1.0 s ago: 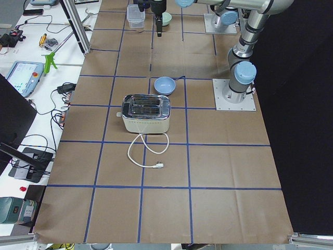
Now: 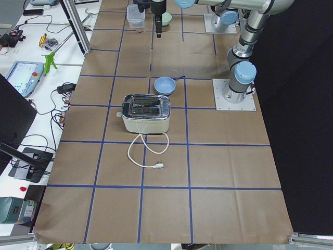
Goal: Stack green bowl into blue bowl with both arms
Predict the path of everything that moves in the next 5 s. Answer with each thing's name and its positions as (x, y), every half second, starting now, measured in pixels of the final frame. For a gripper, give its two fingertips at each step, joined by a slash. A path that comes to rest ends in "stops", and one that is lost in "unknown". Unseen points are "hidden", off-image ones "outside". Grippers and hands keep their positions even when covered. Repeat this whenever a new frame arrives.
blue bowl: (164, 86) (164, 86) (164, 86) (164, 86) (161, 79) (155, 67) (152, 58) (153, 53) (154, 49) stops
robot's left gripper: (159, 38)/(159, 27) (162, 57)/(162, 46) (163, 79)/(164, 69) (166, 83)/(167, 76) (164, 80)/(164, 79) (157, 64)/(157, 64) (153, 46)/(153, 45) (155, 41)/(155, 40) (158, 43)/(160, 41) (154, 36)/(157, 29) (153, 35)/(156, 25)
robot's right gripper: outside outside outside outside (167, 0)/outside (164, 14)/(165, 8) (166, 19)/(166, 13) (165, 17)/(165, 16) (162, 10)/(162, 10) outside outside

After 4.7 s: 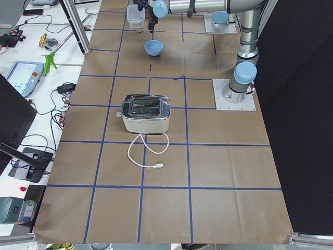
green bowl: hidden (153, 8) (152, 18) (151, 29) (152, 36) (153, 42) (153, 45) stops
robot's right gripper: outside outside (155, 16)/(155, 15) (155, 30)/(155, 30) (155, 38)/(155, 38) (157, 41)/(158, 39) (153, 36)/(155, 31) (154, 17)/(158, 10) outside outside outside

